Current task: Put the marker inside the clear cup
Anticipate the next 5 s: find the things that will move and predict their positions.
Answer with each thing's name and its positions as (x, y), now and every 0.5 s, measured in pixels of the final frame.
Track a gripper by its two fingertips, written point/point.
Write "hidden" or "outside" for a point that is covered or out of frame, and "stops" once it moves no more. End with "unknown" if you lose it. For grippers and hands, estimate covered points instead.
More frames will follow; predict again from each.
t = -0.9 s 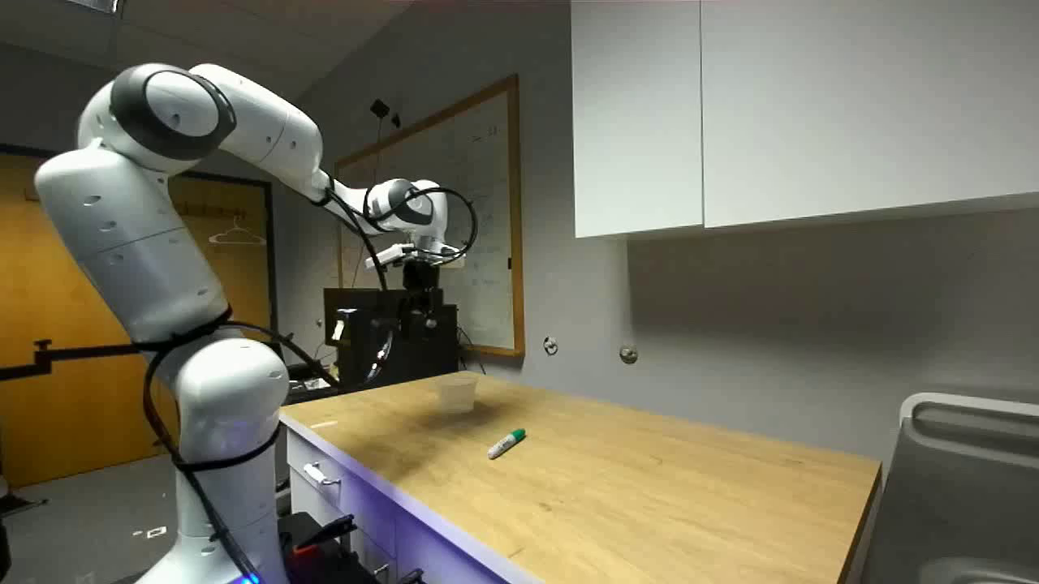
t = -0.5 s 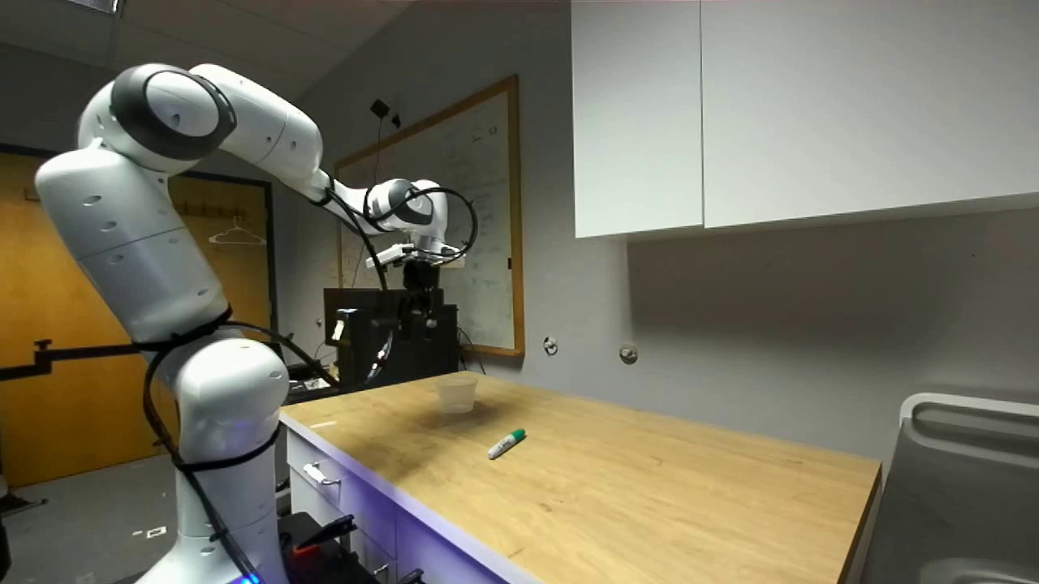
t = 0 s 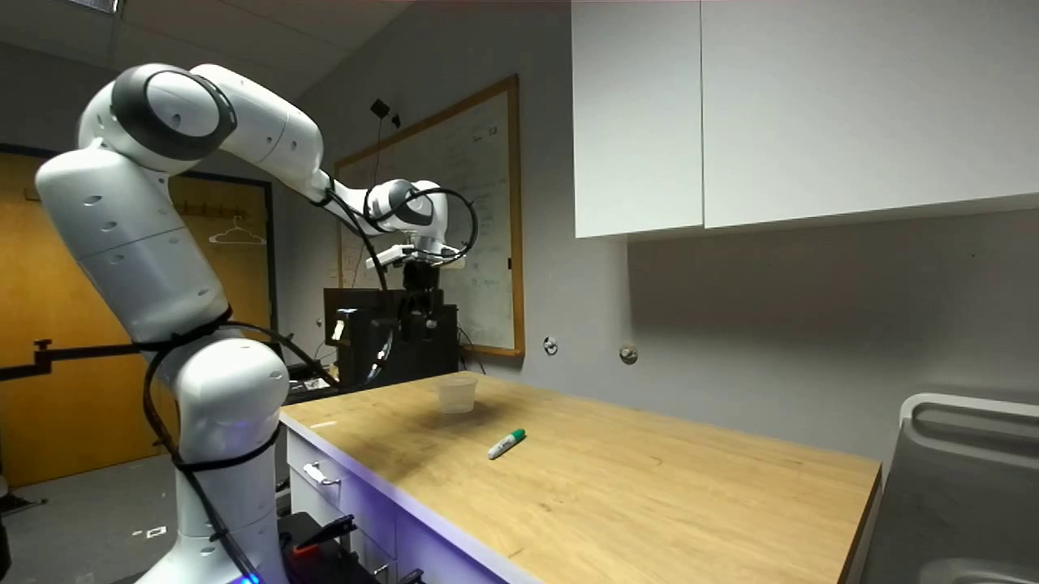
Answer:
gripper: (428, 337)/(406, 340) (431, 342)/(408, 345) (454, 354)/(427, 356) (478, 377)/(445, 375) (491, 407)/(454, 400) (495, 429)/(458, 419) (494, 443)/(464, 433) (487, 446)/(478, 443) (501, 426)/(477, 420) (513, 425)/(476, 414) (515, 445)/(477, 433)

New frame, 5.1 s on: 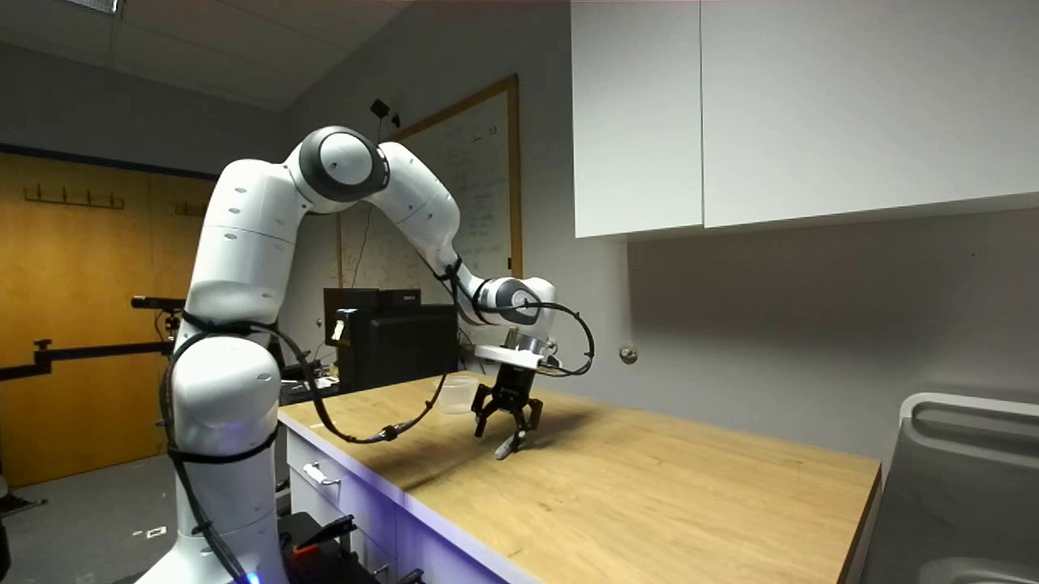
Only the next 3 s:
marker with green cap: (508, 444) (507, 443) (505, 441) (501, 395) (492, 356) (490, 352) (478, 363)
gripper: (514, 447)/(479, 436) (510, 448)/(496, 443) (508, 445)/(500, 443) (503, 403)/(497, 402) (487, 359)/(485, 358) (489, 353)/(488, 353) (474, 366)/(474, 366)

